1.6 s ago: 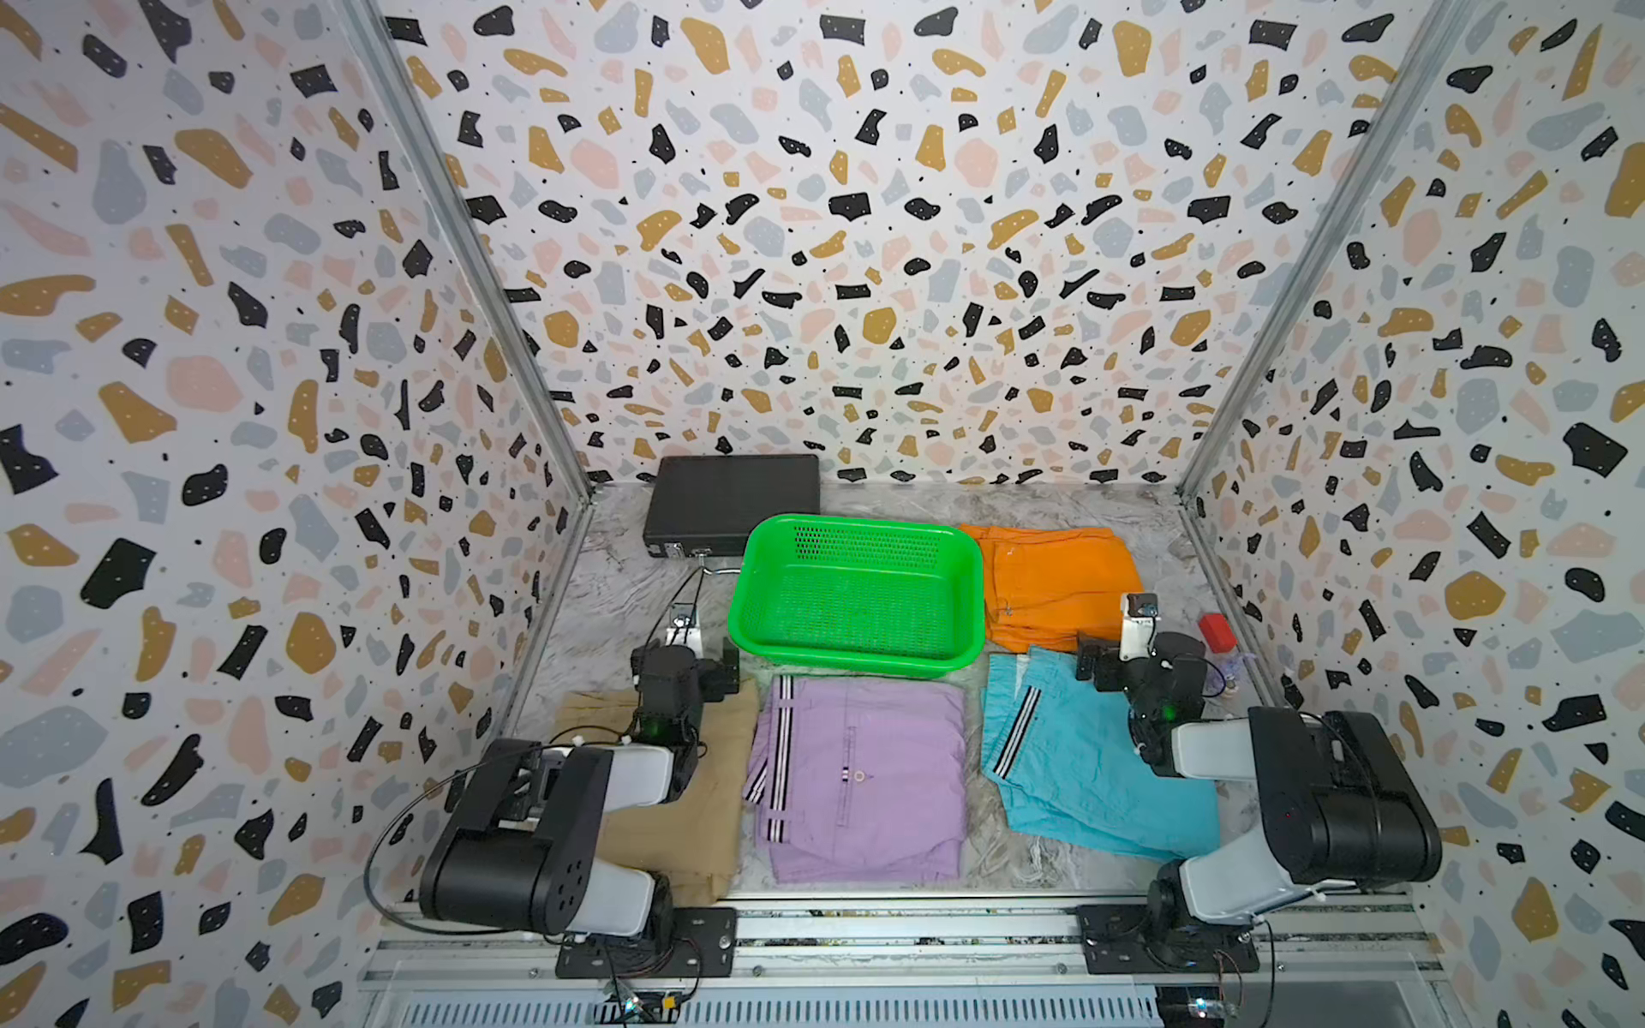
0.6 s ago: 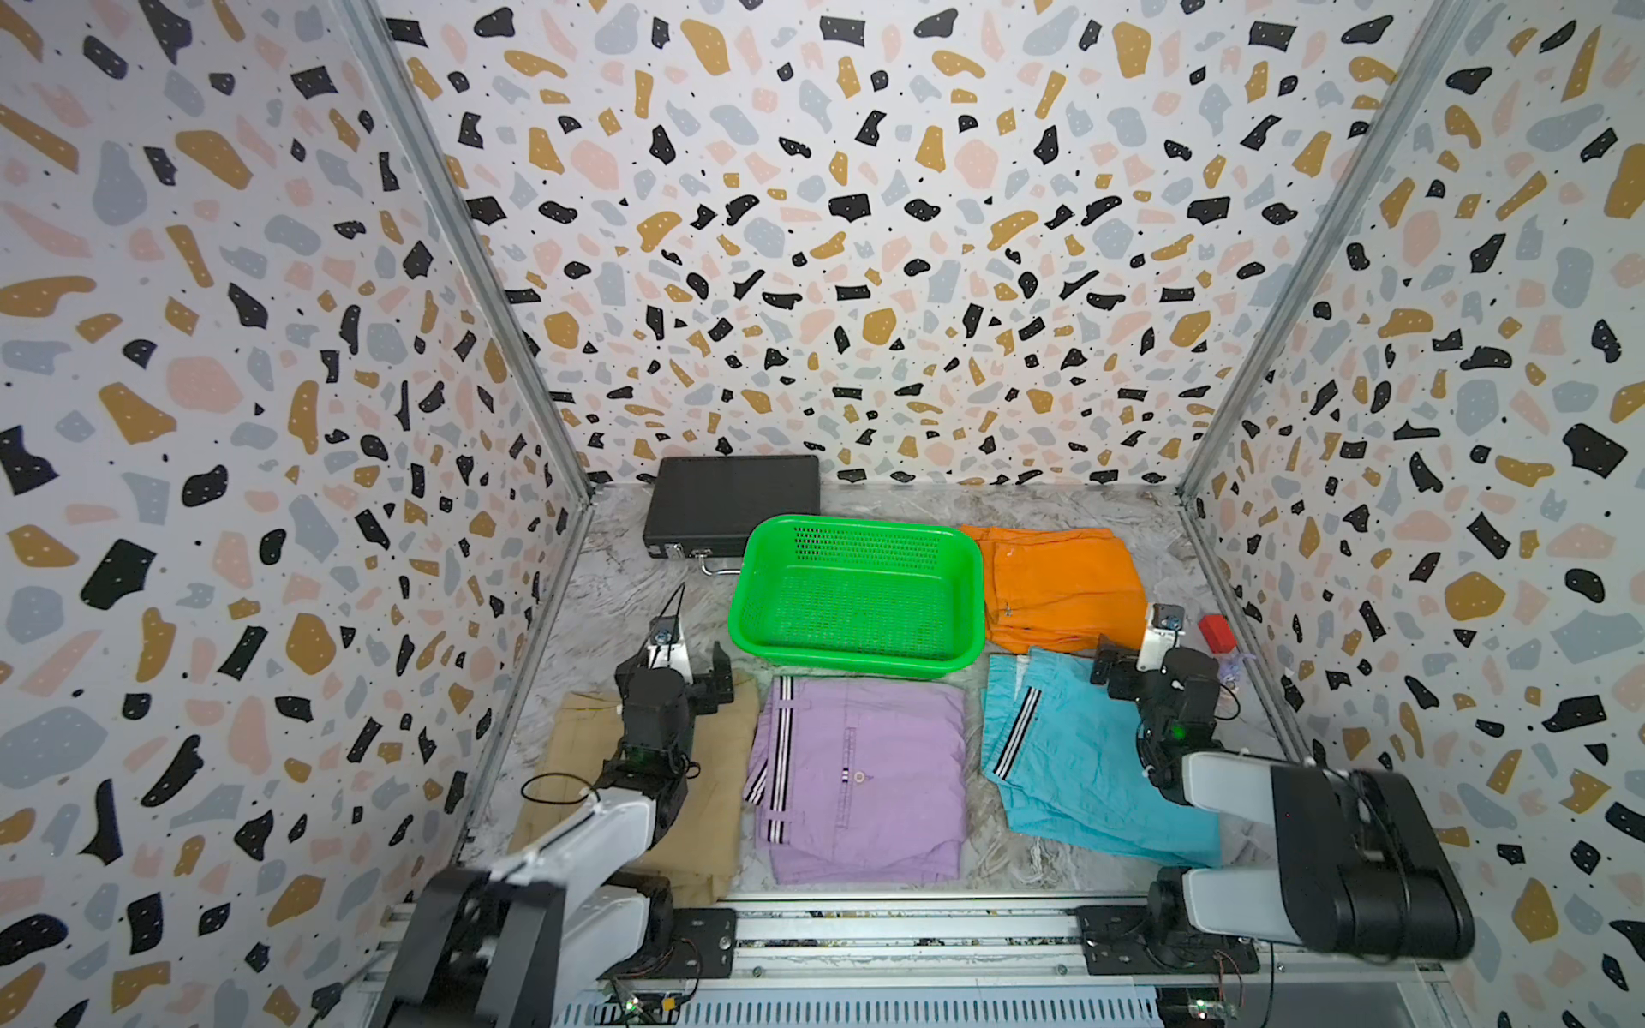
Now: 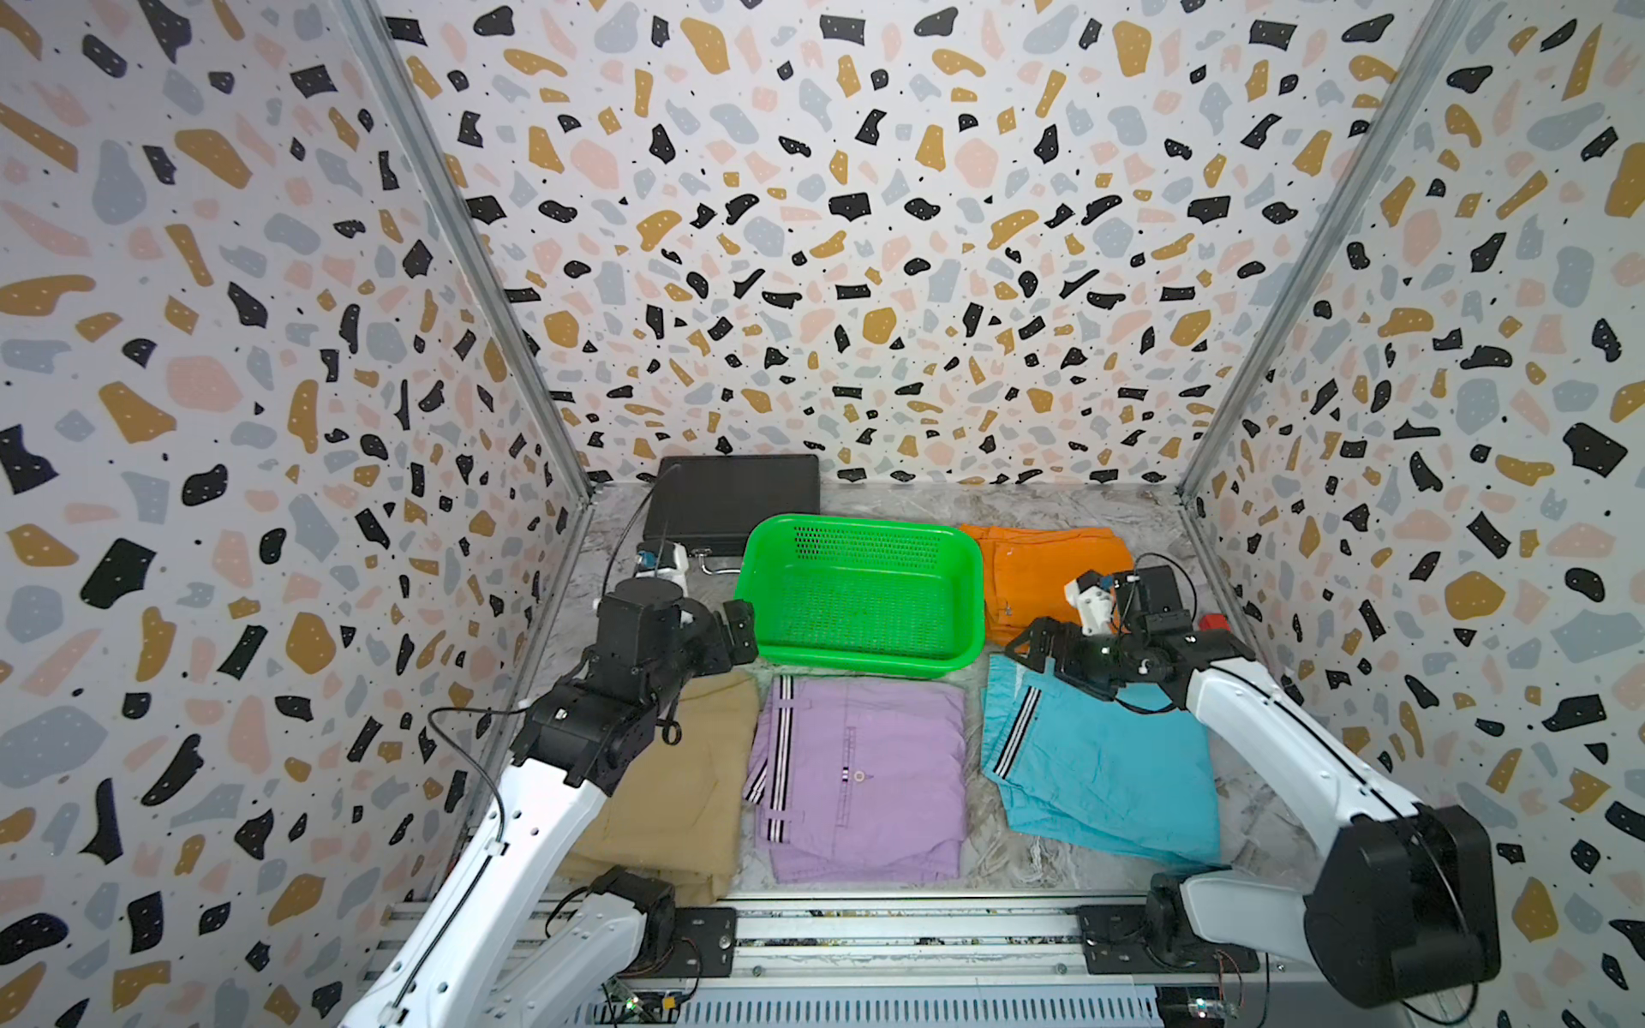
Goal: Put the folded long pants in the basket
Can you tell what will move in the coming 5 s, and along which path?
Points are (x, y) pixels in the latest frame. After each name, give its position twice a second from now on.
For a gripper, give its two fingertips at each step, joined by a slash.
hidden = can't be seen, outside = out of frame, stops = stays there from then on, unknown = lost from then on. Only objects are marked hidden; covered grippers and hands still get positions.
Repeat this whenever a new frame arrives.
purple folded pants: (861, 776) (861, 776) (861, 776) (878, 777) (895, 779) (903, 779) (902, 764) (882, 682) (841, 578) (845, 571) (851, 585)
robot's left gripper: (677, 621)/(750, 607) (750, 737)/(808, 714) (751, 747)/(810, 724) (752, 764)/(810, 738) (781, 784)/(832, 754) (837, 775)/(843, 773) (827, 754)/(833, 751) (817, 668)/(825, 666) (775, 557)/(781, 553) (792, 566)/(797, 562) (802, 591)/(808, 588)
robot's right gripper: (1009, 650)/(1056, 671) (960, 739)/(1006, 757) (922, 765)/(960, 776) (969, 770)/(972, 770) (969, 770)/(972, 770) (966, 769)/(970, 770) (969, 757)/(971, 757) (957, 669)/(959, 668) (886, 557)/(889, 557) (904, 570)/(906, 571) (915, 607)/(917, 607)

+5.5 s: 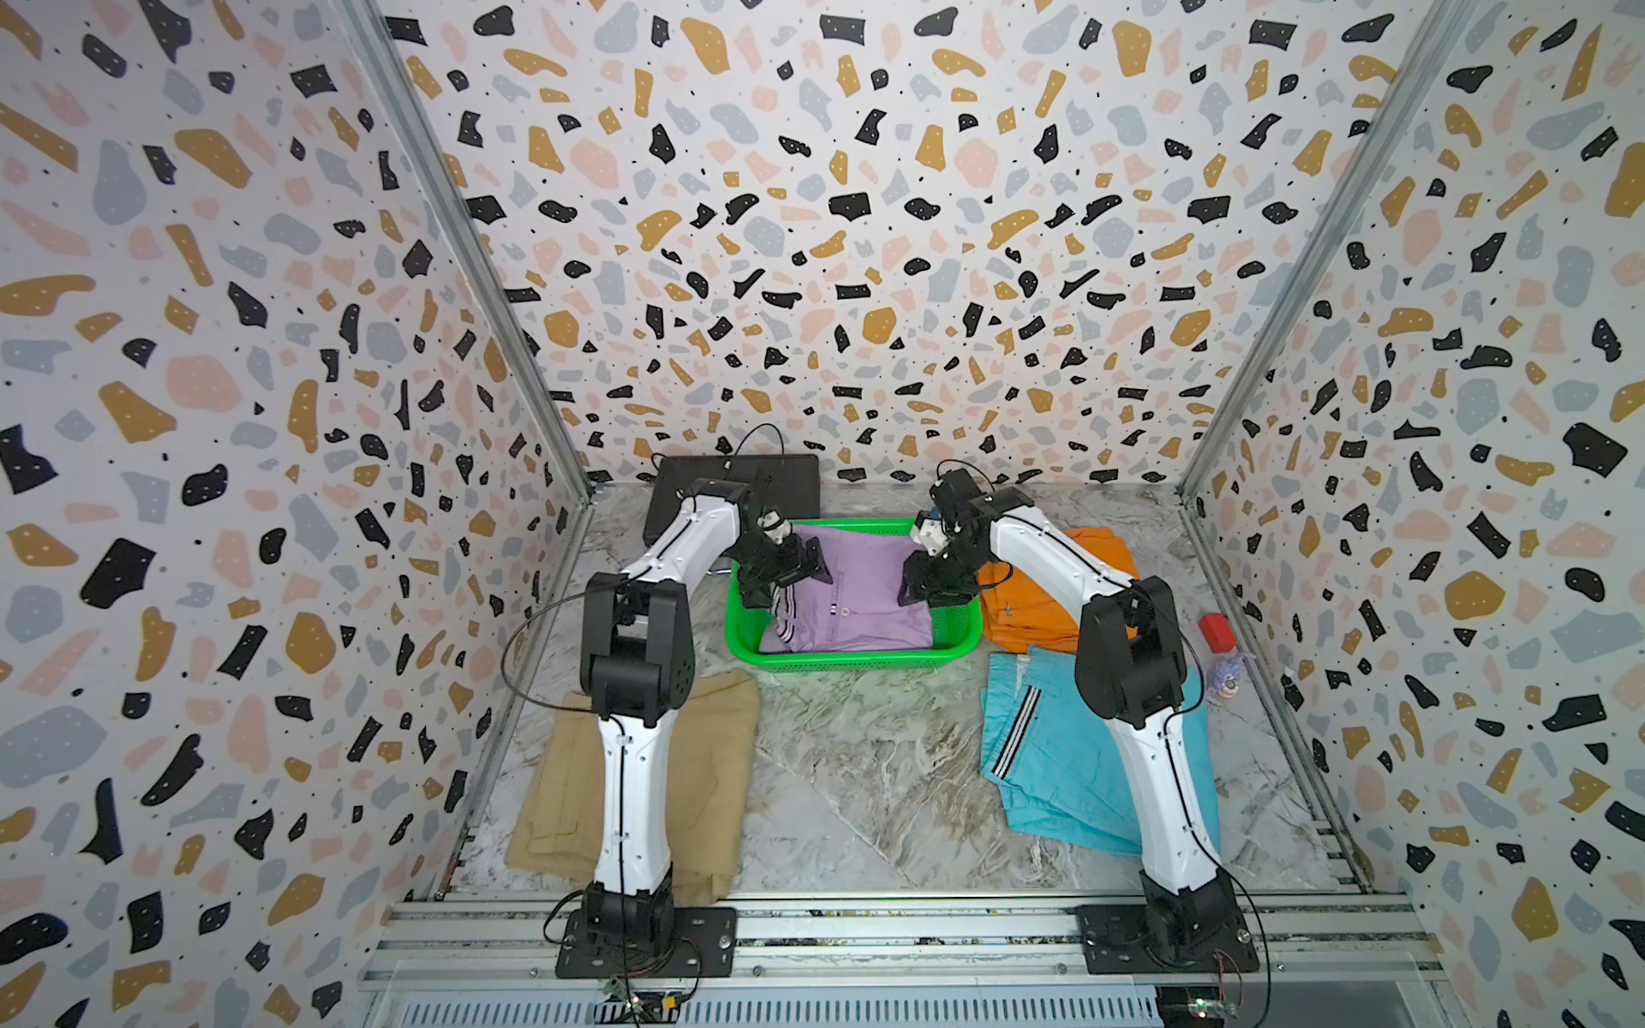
tan folded pants: (643, 784) (643, 784) (643, 784) (652, 784) (725, 781) (850, 772) (869, 771) (871, 771) (875, 771) (869, 734) (855, 644)
robot's left gripper: (780, 603)/(831, 580) (690, 581)/(750, 547) (628, 698)/(683, 645) (625, 710)/(684, 659) (632, 716)/(689, 663) (676, 755)/(720, 697) (716, 778)/(756, 721) (770, 791)/(808, 736) (812, 764)/(815, 760) (793, 740)/(799, 734) (773, 610)/(782, 605)
robot's right gripper: (901, 601)/(930, 603) (885, 592)/(930, 592) (797, 780)/(848, 781) (719, 801)/(756, 803) (818, 788)/(821, 788) (951, 785)/(954, 785) (961, 784)/(964, 784) (959, 787)/(963, 787) (957, 787)/(961, 787) (950, 759)/(954, 759) (946, 648)/(949, 647)

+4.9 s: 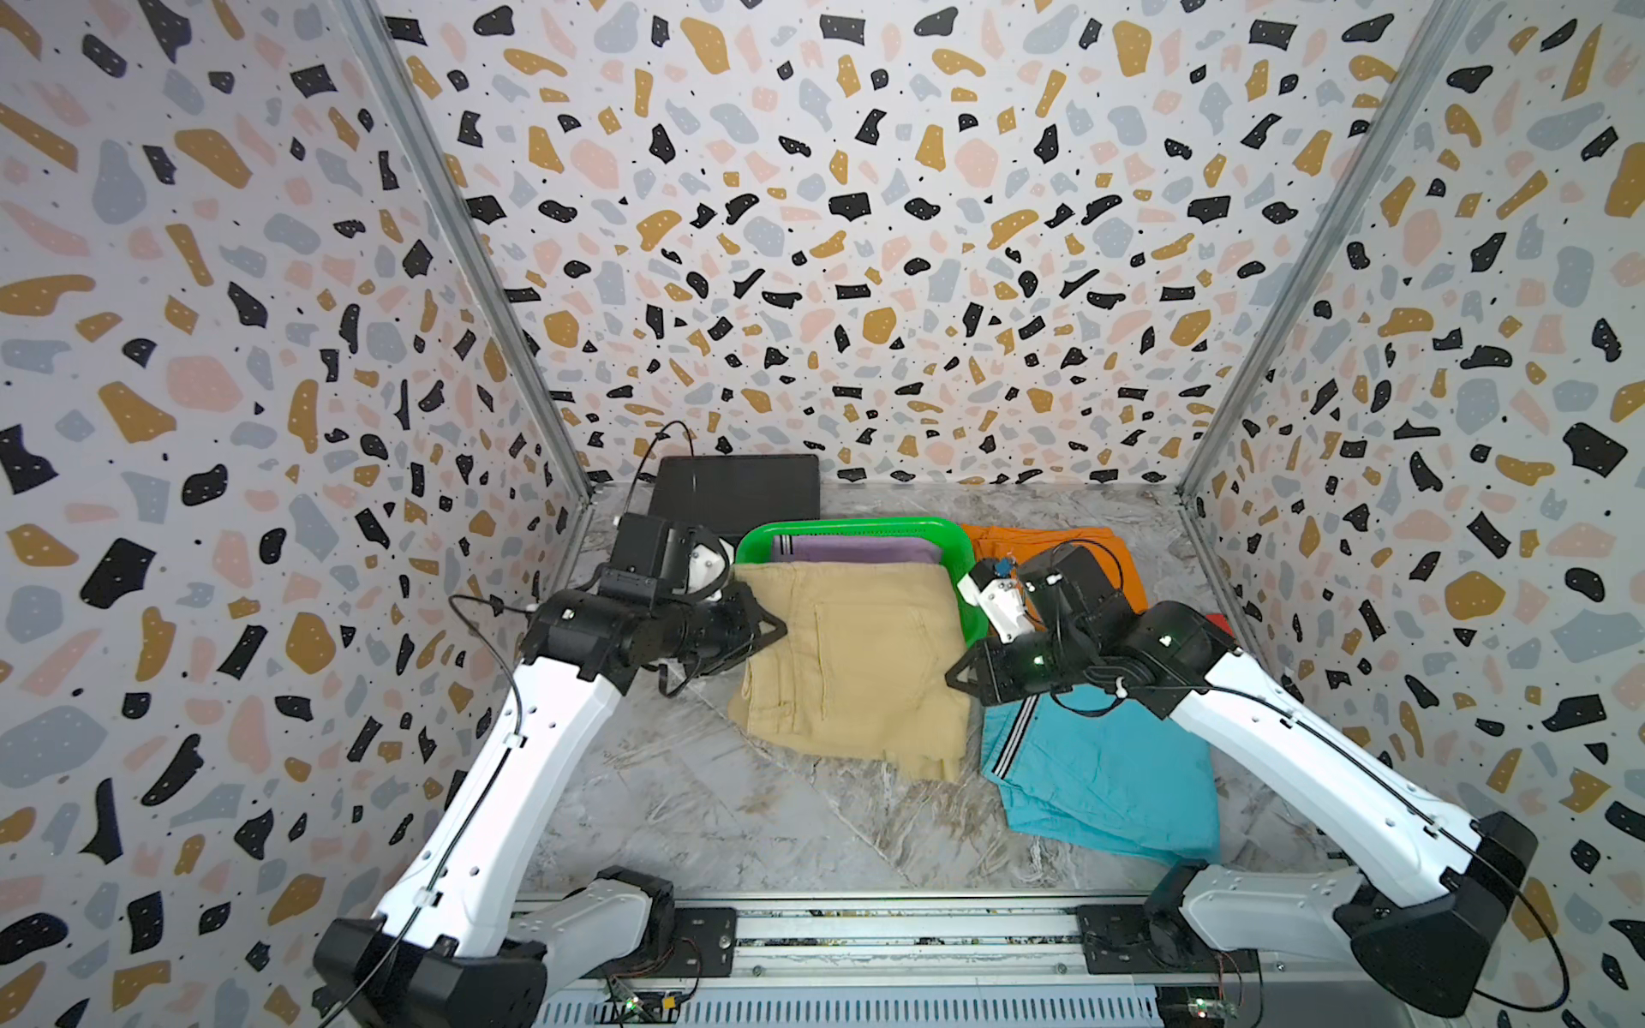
tan folded pants: (856, 666) (854, 586) (863, 583) (861, 595) (861, 596) (861, 596) (859, 589) stops
turquoise folded pants: (1100, 753) (1100, 753) (1100, 753) (1100, 753) (1100, 753) (1100, 753) (1100, 753) (1100, 753) (1103, 753) (972, 776) (920, 768)
robot's left gripper: (774, 635)/(783, 630) (786, 555)/(794, 550) (799, 569)/(806, 564) (799, 591)/(806, 587) (759, 579)/(812, 550) (803, 690)/(866, 671) (846, 776)/(903, 754) (953, 765)/(1010, 751) (994, 768)/(997, 767) (861, 787)/(865, 786) (805, 807)/(809, 807)
robot's right gripper: (950, 678)/(952, 678) (941, 588)/(944, 588) (931, 568)/(934, 569) (936, 608)/(939, 608) (927, 580)/(967, 586) (981, 598)/(1033, 606) (1021, 631)/(1078, 650) (1033, 625)/(1091, 647) (1035, 624)/(1093, 645) (1029, 644)/(1086, 666) (985, 735)/(1031, 769)

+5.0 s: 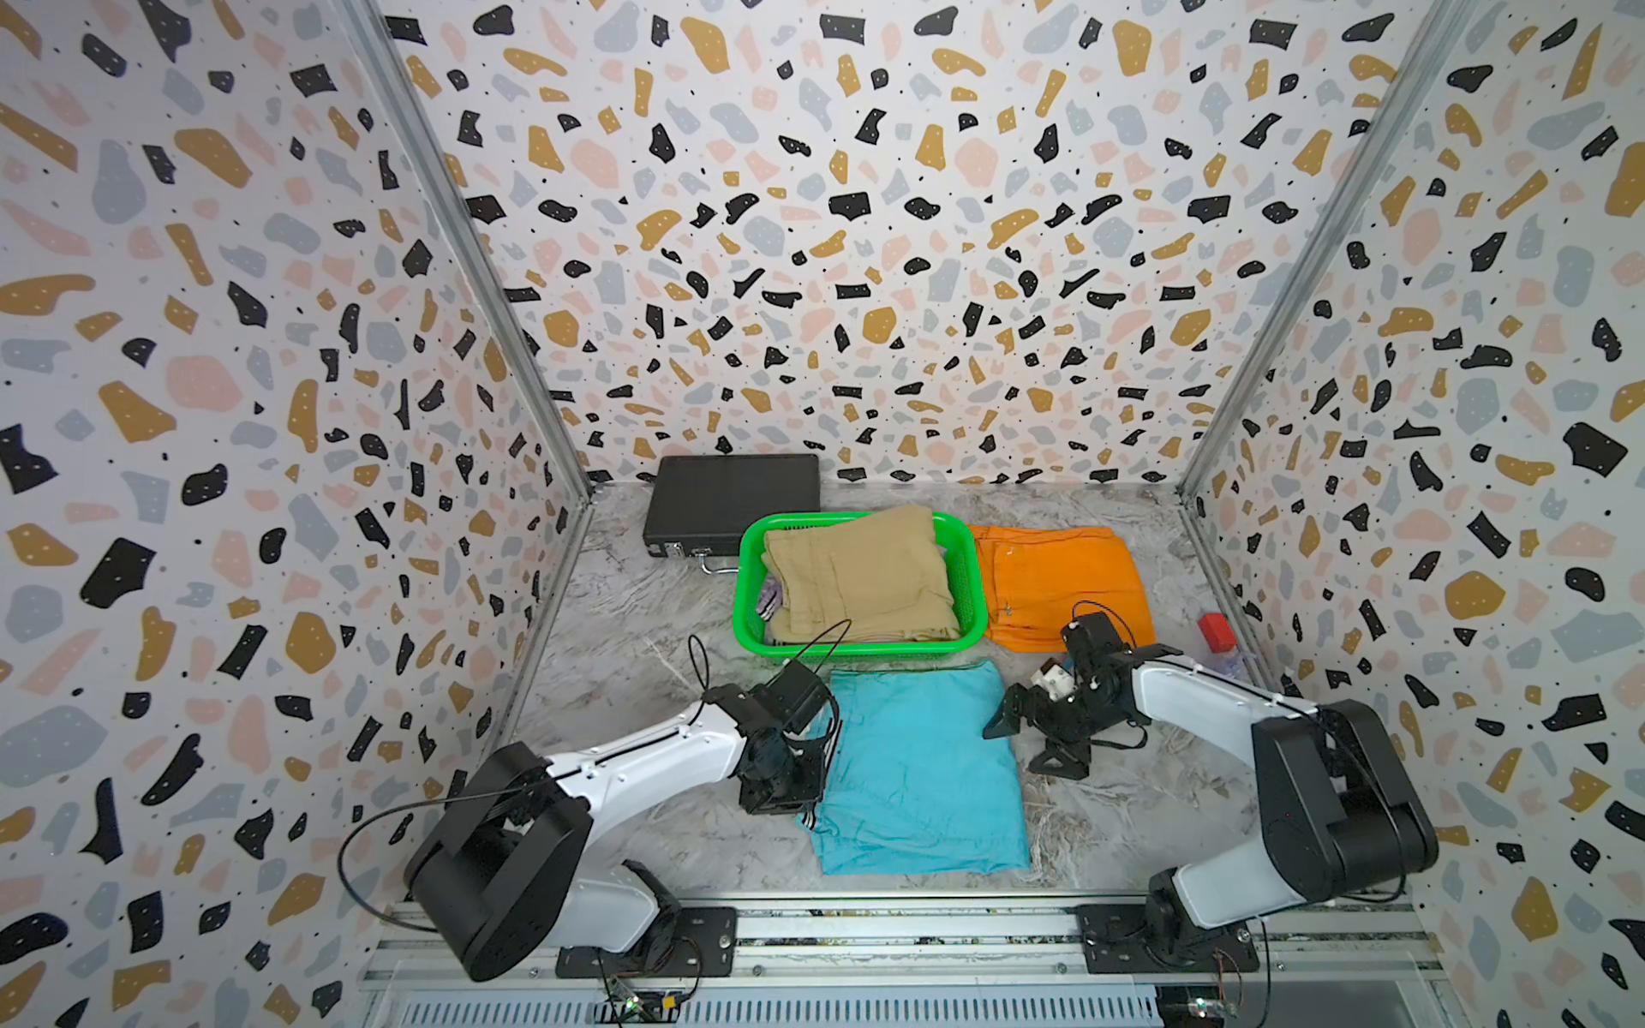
turquoise folded pants: (920, 768) (915, 768) (916, 768) (917, 766) (914, 760) (901, 728) (877, 649) (853, 568) stops
robot's left gripper: (805, 807)/(809, 807) (762, 796)/(829, 782) (800, 780)/(849, 760) (835, 768)/(852, 761) (838, 771)/(845, 768) (818, 718)/(826, 717) (799, 592)/(806, 590) (796, 560)/(802, 557) (802, 581)/(808, 579) (791, 592)/(797, 589) (745, 561)/(778, 546)
robot's right gripper: (985, 735)/(1031, 769) (988, 753)/(990, 754) (986, 754)/(989, 755) (980, 748)/(982, 749) (982, 740)/(984, 741) (976, 700)/(978, 701) (941, 581)/(943, 582) (915, 549)/(917, 550) (930, 567)/(932, 567) (922, 584)/(932, 584) (943, 562)/(972, 565)

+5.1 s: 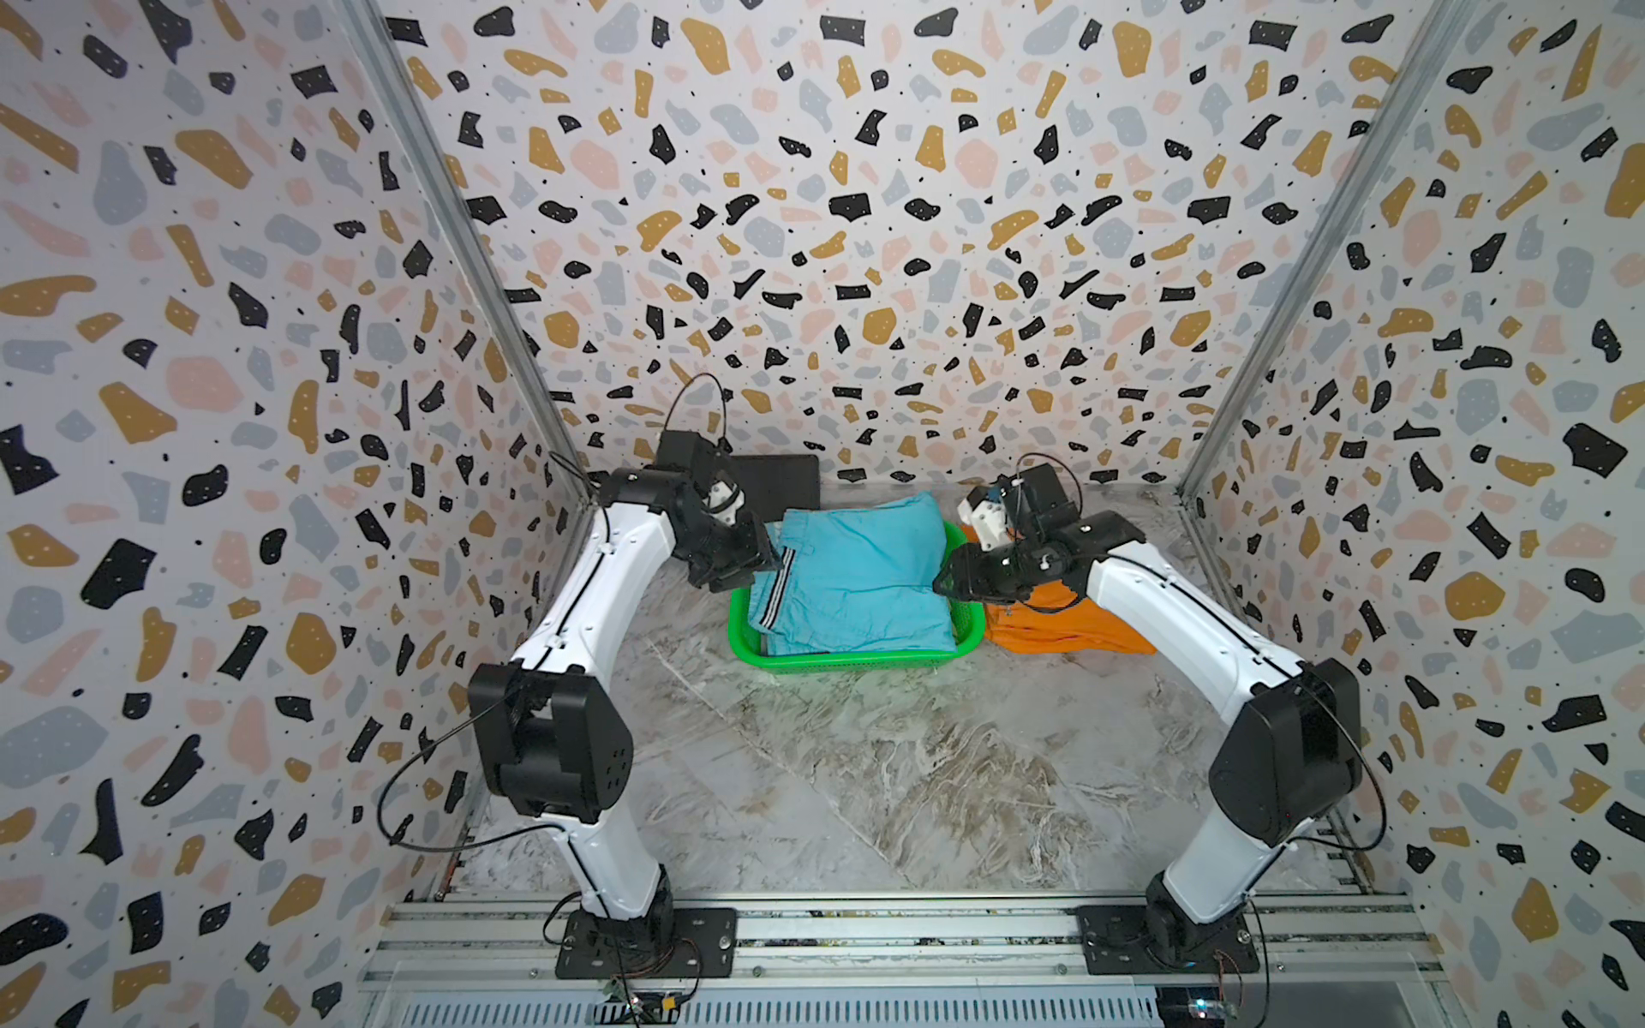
orange folded pants: (1059, 589) (1059, 589) (1059, 589) (1059, 589) (1059, 589) (1059, 589) (1059, 589) (1059, 593) (1058, 634) (1037, 732) (990, 776)
robot's left gripper: (758, 579)/(786, 566) (786, 634)/(809, 622) (788, 499)/(813, 485) (805, 560)/(825, 548) (785, 556)/(826, 531) (744, 589)/(796, 558) (747, 638)/(796, 604) (741, 640)/(791, 603) (766, 662)/(816, 629) (835, 734)/(890, 708) (837, 788)/(890, 758)
robot's right gripper: (932, 587)/(955, 590) (912, 639)/(929, 641) (906, 500)/(926, 502) (907, 572)/(922, 572) (910, 548)/(956, 555) (1039, 630)/(1082, 681) (1047, 624)/(1082, 675) (1055, 608)/(1073, 633) (1092, 685)/(1098, 692) (1074, 789)/(1081, 798) (1041, 820)/(1048, 829)

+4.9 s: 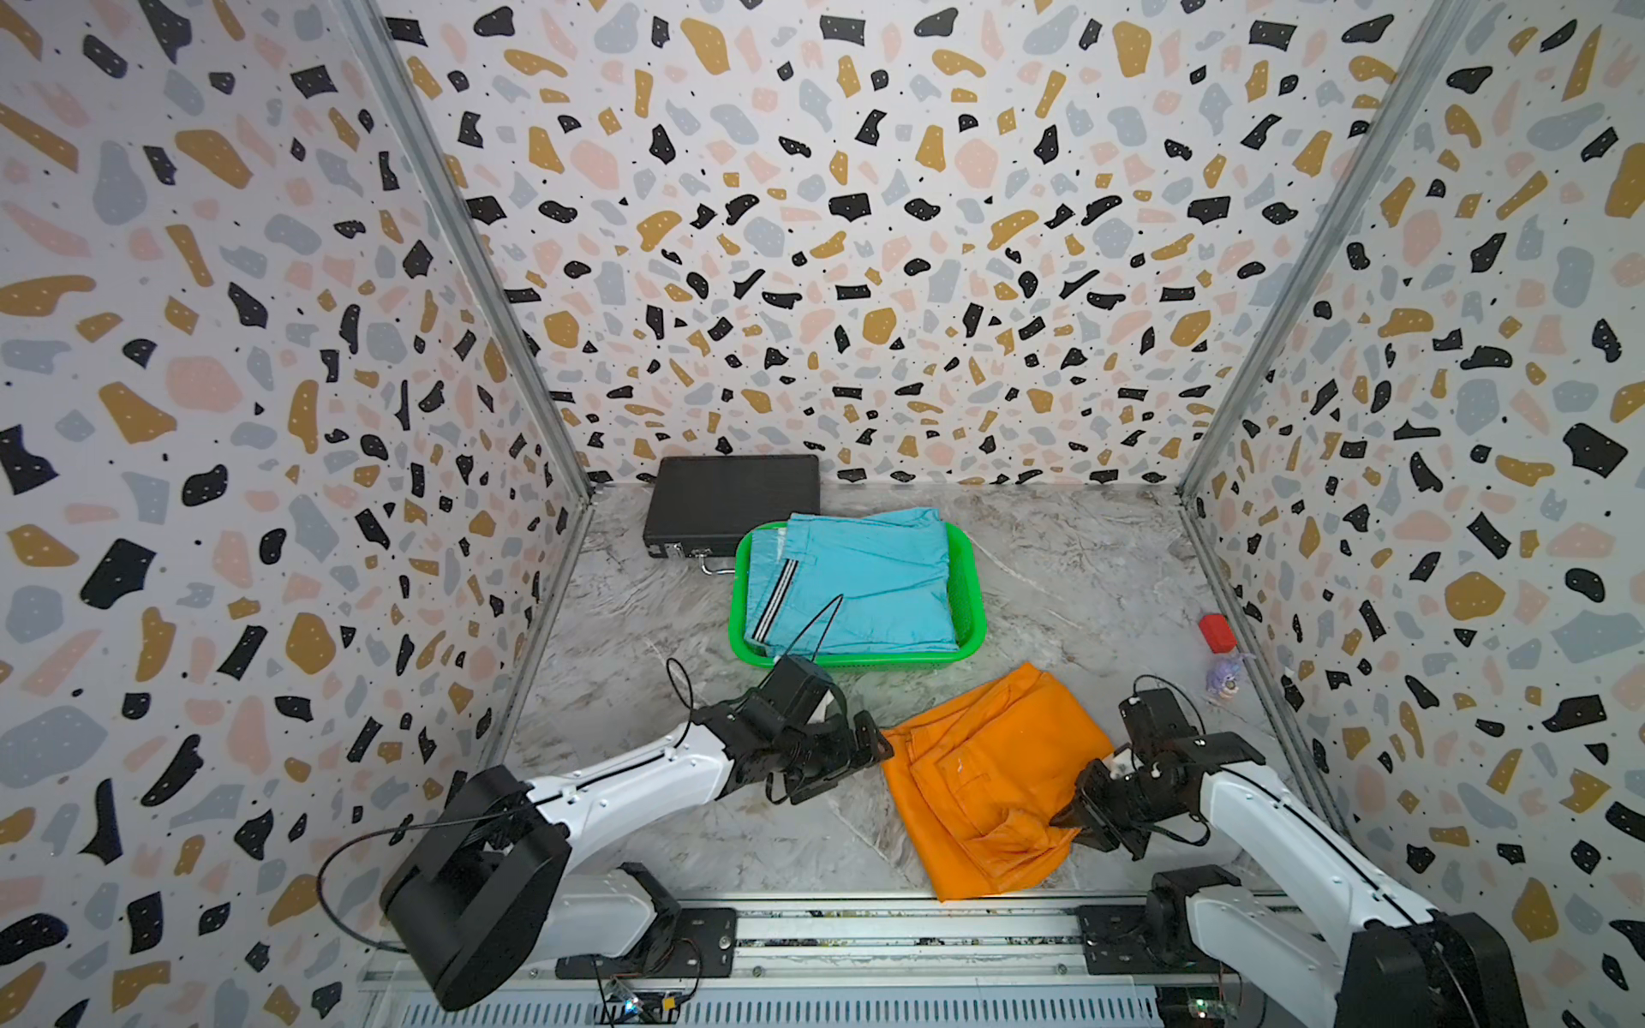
orange folded pants: (997, 779) (961, 763) (961, 763) (969, 763) (955, 762) (938, 771) (938, 771) (943, 750) (923, 642) (897, 607) (871, 585)
robot's left gripper: (837, 780)/(891, 752) (841, 787)/(892, 756) (836, 798)/(880, 765) (874, 788)/(883, 781) (855, 763)/(859, 761) (841, 773)/(846, 773) (840, 772)/(844, 772) (845, 727)/(850, 727) (823, 625)/(828, 625) (809, 551)/(814, 550) (789, 566)/(792, 564)
robot's right gripper: (1054, 827)/(1061, 836) (991, 780)/(1018, 810) (1006, 740)/(1053, 766) (1019, 681)/(1080, 696) (1003, 681)/(1060, 695) (991, 722)/(1040, 737) (1003, 733)/(1006, 734) (1018, 700)/(1021, 702) (1020, 614)/(1024, 615) (979, 545)/(982, 546) (943, 558)/(946, 560)

